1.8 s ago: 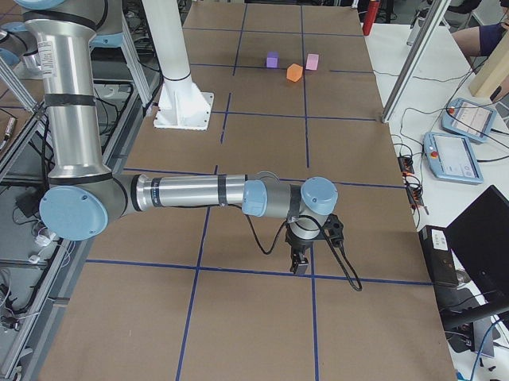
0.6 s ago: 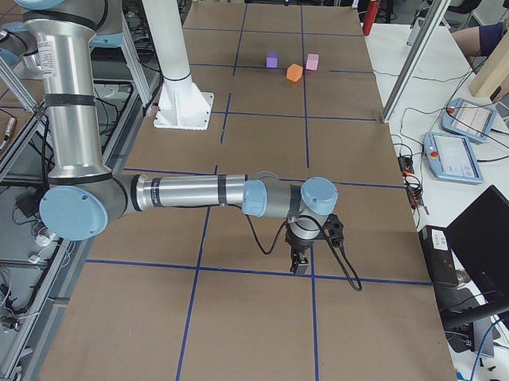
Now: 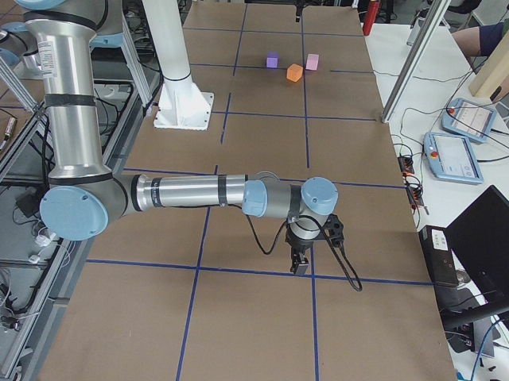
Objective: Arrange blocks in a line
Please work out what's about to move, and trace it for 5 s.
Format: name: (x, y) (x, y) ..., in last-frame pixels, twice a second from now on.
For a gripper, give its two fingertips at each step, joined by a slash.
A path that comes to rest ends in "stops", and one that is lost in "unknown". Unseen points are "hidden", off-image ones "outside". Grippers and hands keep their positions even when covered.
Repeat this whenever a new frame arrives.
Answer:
robot's left gripper: (295, 19)/(292, 26) (297, 34)/(293, 40) (297, 45)/(291, 52) (294, 56)/(287, 62) (293, 62)/(285, 68) (292, 66)/(283, 72) (292, 66)/(284, 73) (292, 67)/(284, 73) (293, 68)/(284, 75) stops

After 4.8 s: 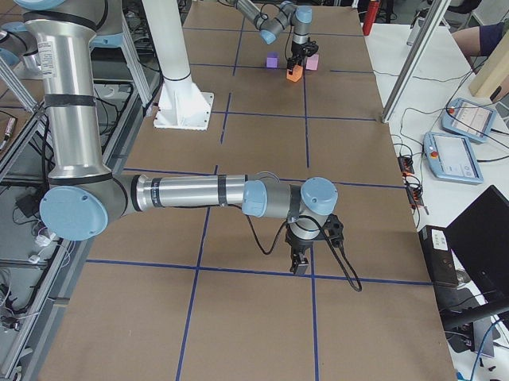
orange block: (294, 73) (298, 61) (303, 49) (302, 48) (299, 51) (296, 54) (294, 57) (293, 59) stops
robot's left gripper: (294, 71)/(286, 77) (294, 70)/(289, 74) (302, 47)/(298, 51) (293, 45)/(290, 49) (291, 50)/(289, 53) (292, 53)/(291, 57) (290, 57)/(289, 60) stops

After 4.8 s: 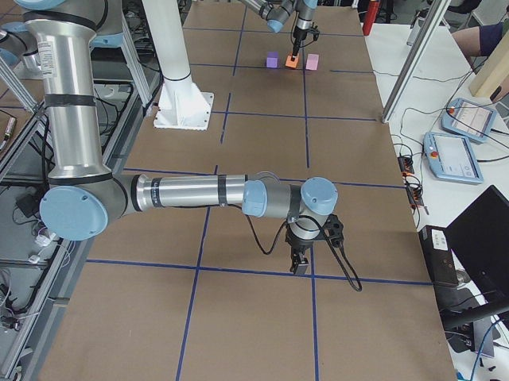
robot's left gripper: (288, 59)/(288, 64) (289, 57)/(288, 64) (291, 52)/(290, 59) (294, 32)/(293, 39) (289, 15)/(292, 20) (283, 5)/(285, 11) outside/(282, 3) stops

